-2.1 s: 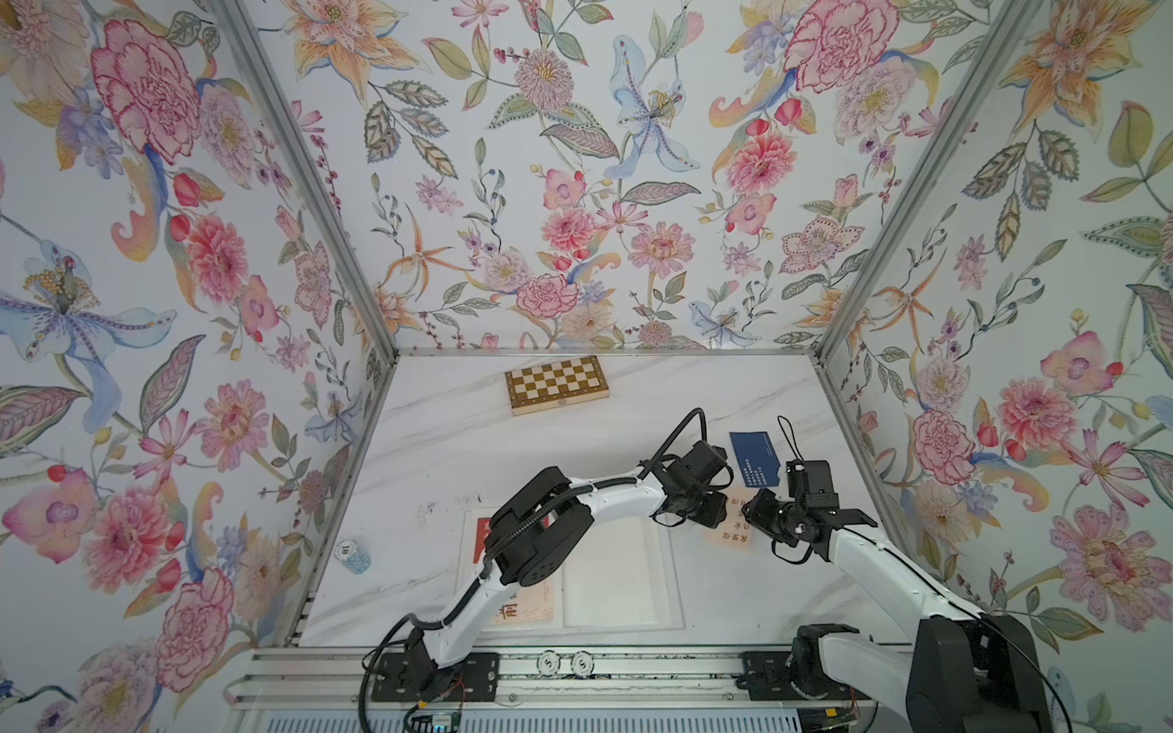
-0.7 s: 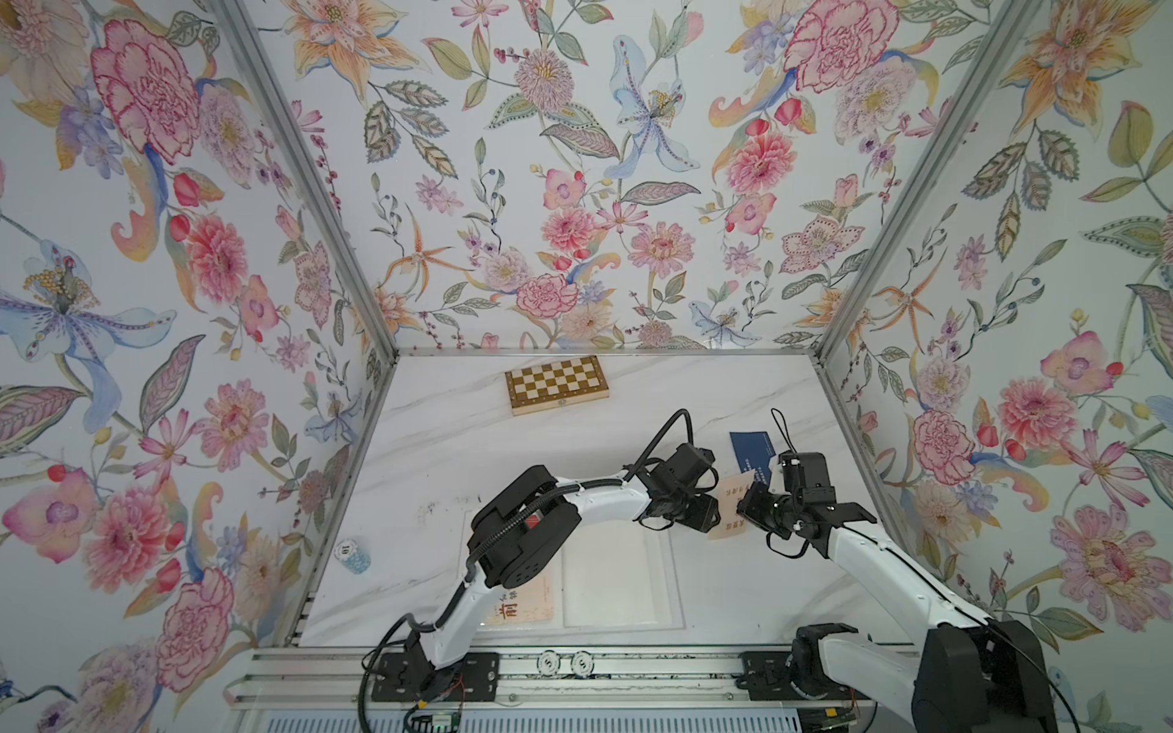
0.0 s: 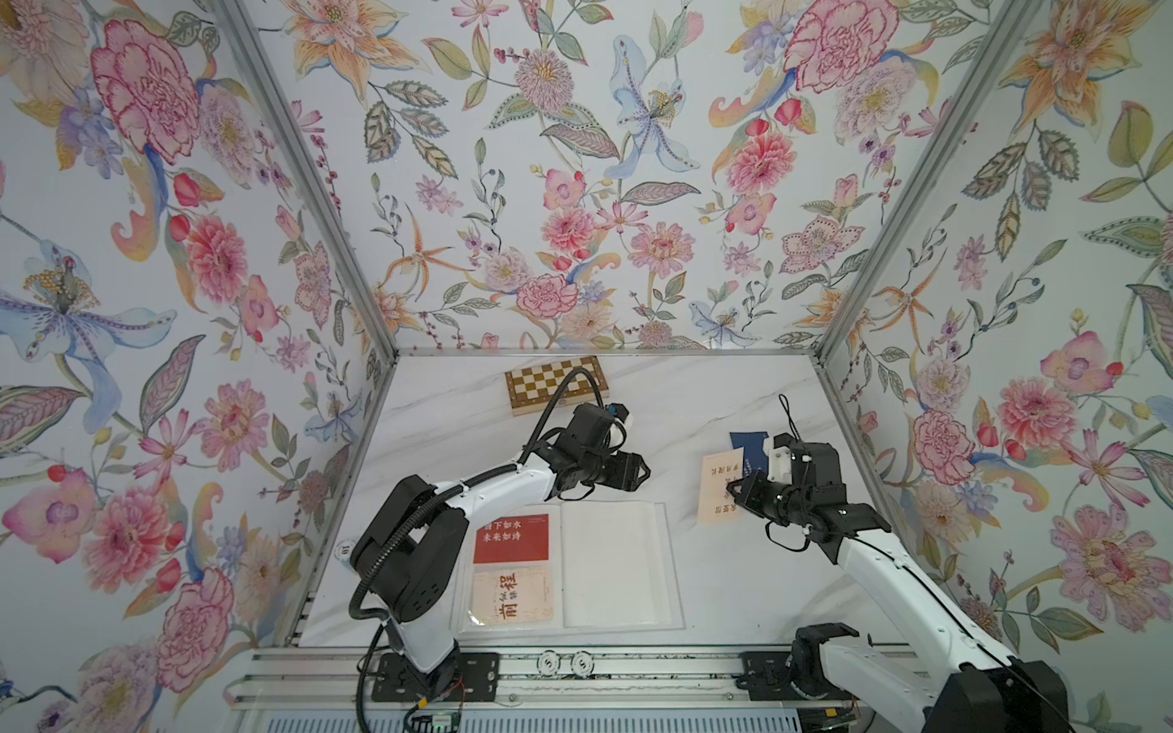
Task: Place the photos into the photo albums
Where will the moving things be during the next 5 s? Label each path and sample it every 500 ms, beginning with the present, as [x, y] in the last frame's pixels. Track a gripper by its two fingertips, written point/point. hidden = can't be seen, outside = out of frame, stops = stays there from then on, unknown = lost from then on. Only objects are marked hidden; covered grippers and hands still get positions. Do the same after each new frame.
peach photo card with red characters: [720, 487] [710, 507] [704, 517] stops
translucent album sleeve page: [614, 564] [614, 564] [614, 564] [614, 564] [614, 561] [613, 561] [605, 560] [597, 558] [588, 557] [556, 561] [524, 565]
robot's left gripper: [624, 468]/[650, 474] [612, 499]/[636, 505] [631, 520]/[656, 529] [616, 528]/[641, 537] [588, 531]/[614, 539] [578, 532]/[603, 539] [572, 534]/[598, 540] [559, 533]/[585, 539] [515, 500]/[544, 503] [472, 483]/[503, 480] [475, 486]/[506, 483]
robot's right gripper: [728, 487]/[728, 487] [717, 509]/[717, 510] [725, 513]/[743, 523] [682, 506]/[700, 511] [635, 514]/[651, 516] [612, 519]/[628, 520] [606, 523]/[623, 524] [595, 528]/[604, 528] [576, 527]/[576, 527] [498, 530]/[507, 530] [512, 529]/[526, 528]

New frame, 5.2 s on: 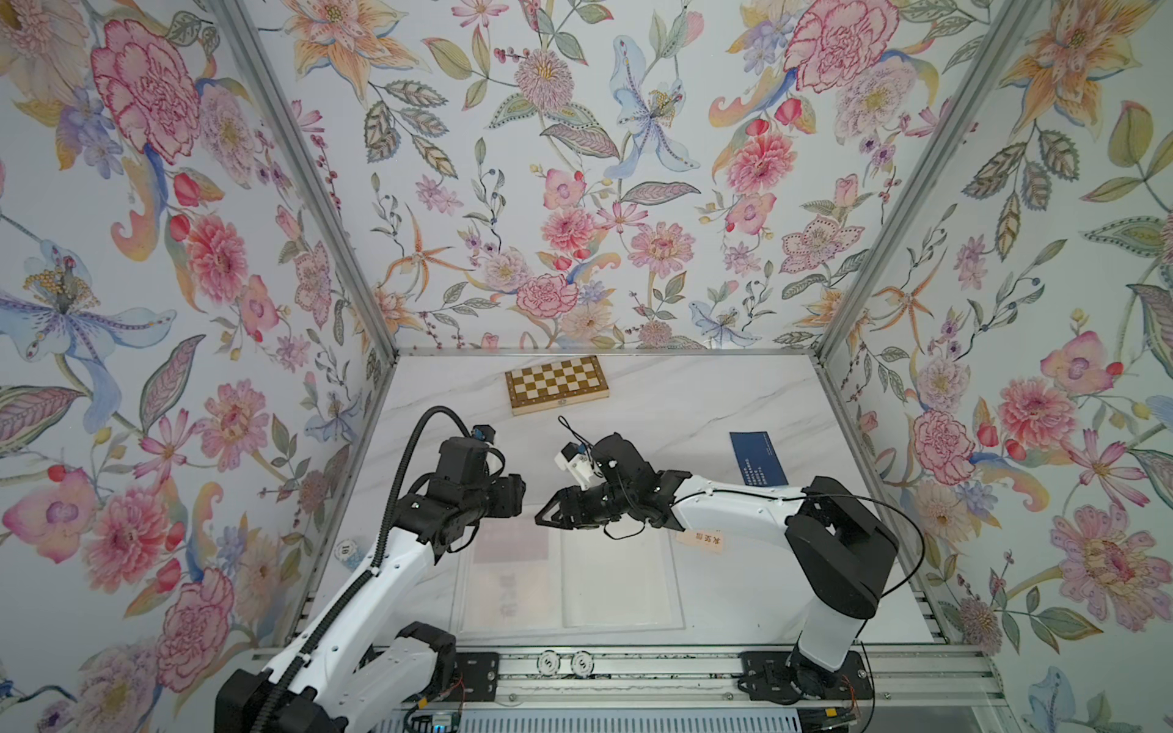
peach photo card with red characters: [704, 519] [704, 519] [704, 519] [704, 519] [704, 519] [704, 519] [703, 518] [701, 515] [699, 512] [698, 504] [687, 491]
robot's left gripper: [494, 487]/[525, 487] [571, 479]/[599, 488] [634, 484]/[654, 493] [679, 501]/[692, 508] [682, 509]/[694, 516] [689, 508]/[697, 513] [687, 508]/[696, 513] [686, 506]/[695, 510] [686, 506]/[695, 510] [678, 504]/[695, 510] [633, 470]/[658, 477]
robot's right gripper: [537, 520]/[552, 520] [629, 491]/[646, 496] [692, 497]/[711, 506] [715, 510]/[734, 521] [714, 517]/[733, 528] [713, 514]/[731, 524] [714, 515]/[730, 524] [709, 513]/[722, 521] [710, 505]/[714, 509] [710, 508]/[711, 508] [704, 488]/[705, 488]

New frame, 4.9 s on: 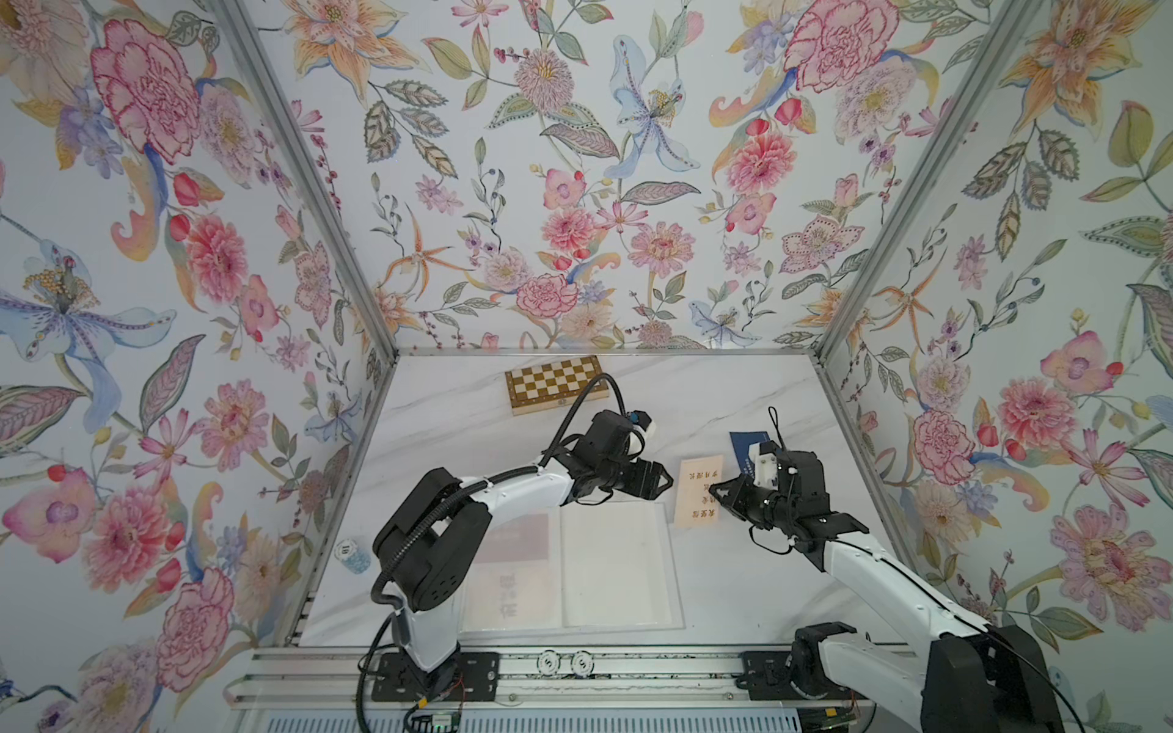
peach photo card with red characters: [698, 491] [642, 491] [625, 491] [613, 500] [609, 500] [607, 497] [584, 478] [577, 470] [574, 466] stops
robot's left gripper: [645, 474]/[671, 483] [603, 468]/[628, 476] [581, 474]/[606, 480] [591, 472]/[611, 476] [600, 476]/[603, 477] [600, 474]/[600, 474] [561, 451]/[561, 451] [555, 445]/[555, 445] [555, 442]/[555, 442] [552, 445]/[552, 445] [541, 462]/[551, 457]
robot's right gripper: [710, 489]/[710, 489] [653, 487]/[654, 487] [631, 488]/[631, 488] [622, 494]/[622, 494] [622, 496]/[622, 496] [622, 490]/[628, 492] [631, 479]/[643, 481] [599, 493]/[610, 497] [587, 484]/[595, 490] [586, 474]/[587, 475] [593, 470]/[593, 470]

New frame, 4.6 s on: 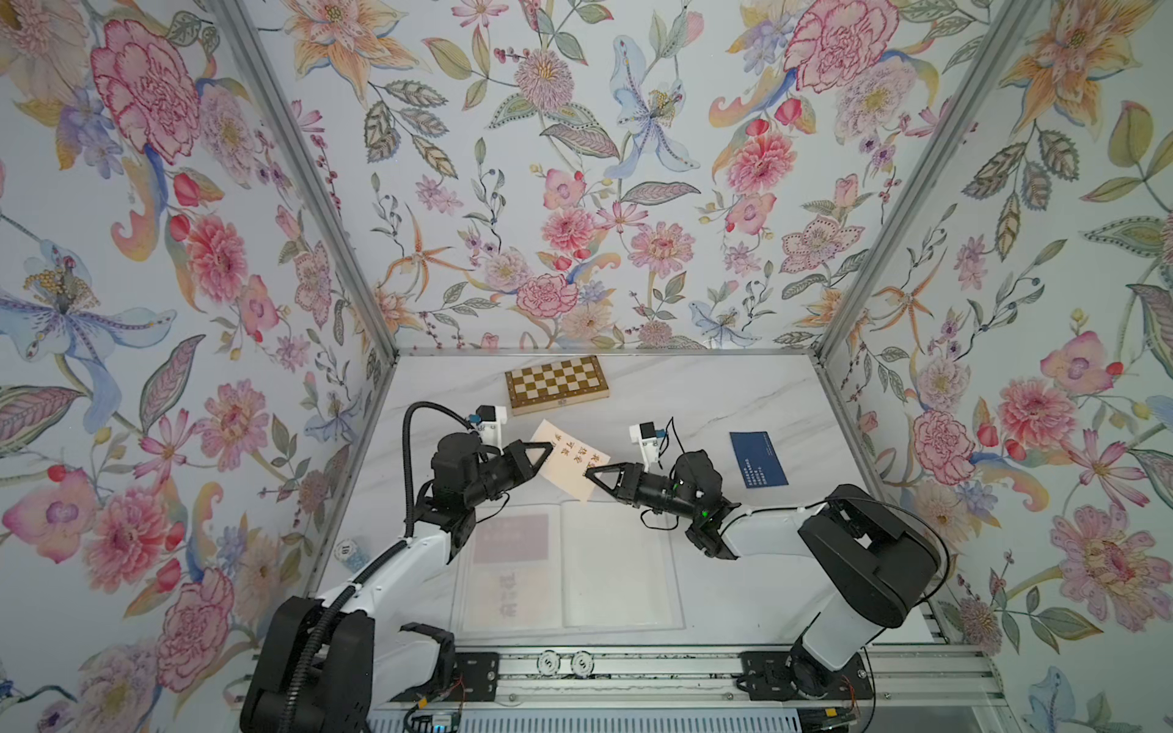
peach photo card with red characters: [568, 460] [579, 460] [587, 481] [593, 500] [589, 505] [585, 503] [585, 508] [588, 511] [585, 528] stops
robot's left gripper: [551, 447]/[551, 446] [536, 465]/[548, 461] [533, 490]/[543, 487] [545, 509]/[551, 507] [537, 514]/[543, 512] [526, 517]/[534, 516] [526, 517]/[533, 516] [525, 517]/[533, 516] [524, 517]/[532, 515] [517, 518]/[527, 516] [500, 517]/[518, 514]
robot's right gripper: [587, 472]/[587, 472] [599, 469]/[599, 469] [616, 479]/[616, 479] [610, 501]/[610, 501] [603, 507]/[603, 507] [598, 507]/[598, 507] [591, 510]/[591, 510] [594, 512]/[594, 512] [601, 528]/[601, 528] stops

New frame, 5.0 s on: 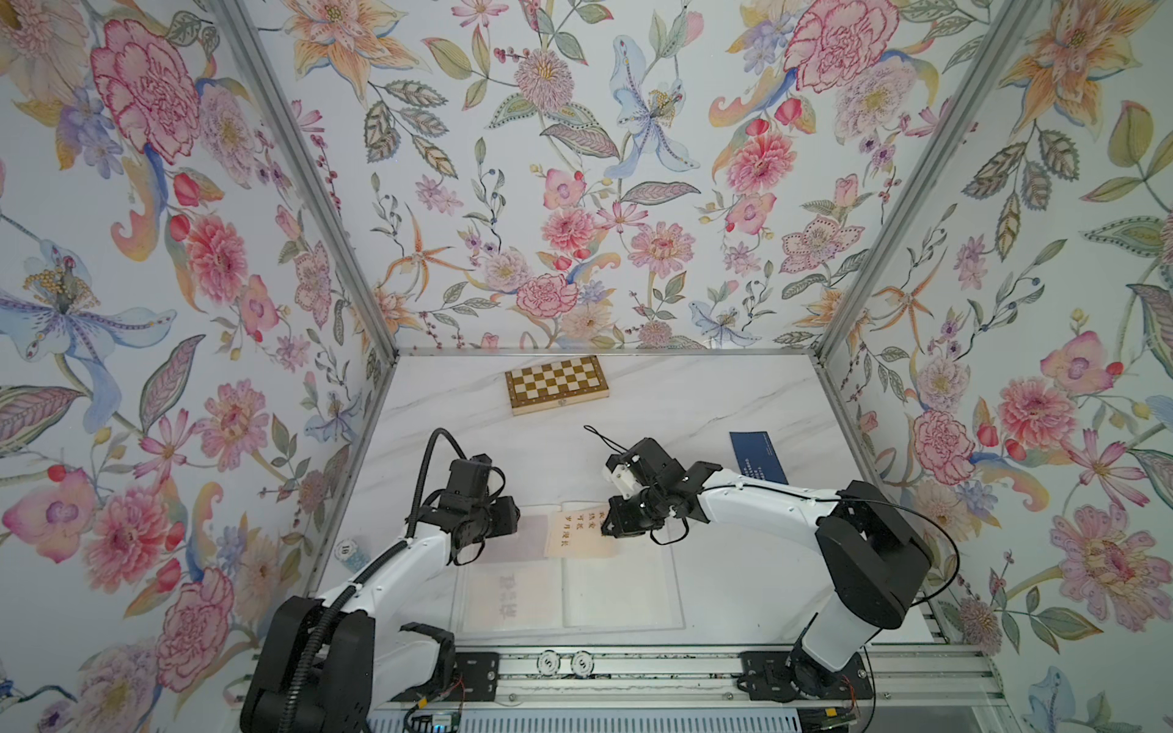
peach photo card with red characters: [581, 533] [568, 533] [555, 535] [552, 535] [542, 534] [525, 535] [518, 537] stops
robot's left gripper: [500, 517]/[518, 514] [480, 524]/[507, 517] [471, 529]/[501, 520] [467, 531]/[496, 521] [463, 535]/[492, 524] [464, 533]/[493, 522] [466, 532]/[495, 521] [465, 529]/[494, 518] [470, 510]/[501, 502] [515, 488]/[547, 489] [563, 480]/[594, 488]
robot's right gripper: [603, 531]/[603, 531] [588, 529]/[588, 529] [575, 528]/[575, 528] [583, 526]/[594, 524] [563, 528]/[574, 525] [544, 535]/[555, 533] [541, 537]/[553, 534] [560, 523]/[573, 521] [599, 499]/[612, 499] [686, 460]/[702, 466] [735, 459]/[756, 471]

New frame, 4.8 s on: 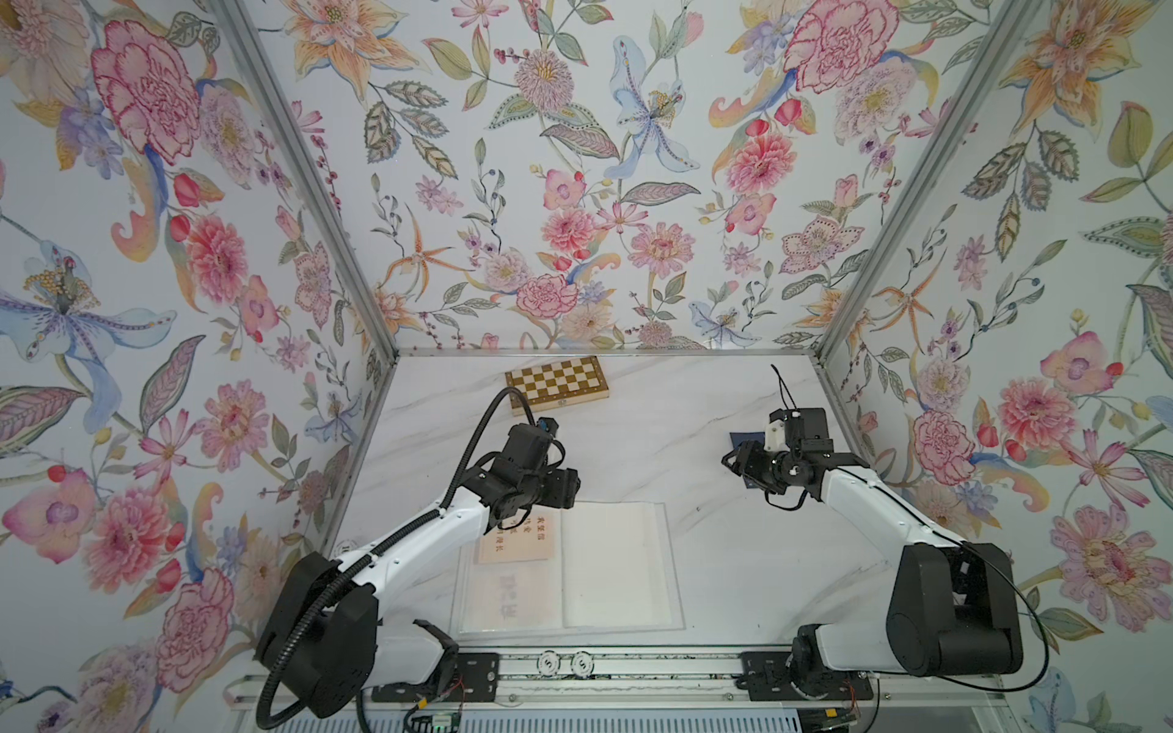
dark blue photo card: [757, 458] [757, 458] [757, 458] [740, 462] [704, 476] [689, 476] stops
robot's left gripper: [547, 479]/[579, 484] [581, 485]/[611, 494] [597, 477]/[626, 486] [603, 478]/[630, 486] [634, 469]/[656, 474] [660, 470]/[674, 473] [677, 462]/[689, 465] stops
robot's right gripper: [723, 460]/[741, 471] [752, 448]/[777, 462] [761, 446]/[786, 459] [733, 441]/[755, 452] [701, 460]/[723, 470] [694, 473]/[716, 482] [700, 488]/[723, 498] [699, 495]/[721, 506] [692, 492]/[712, 503] [691, 477]/[704, 488] [693, 476]/[698, 481]

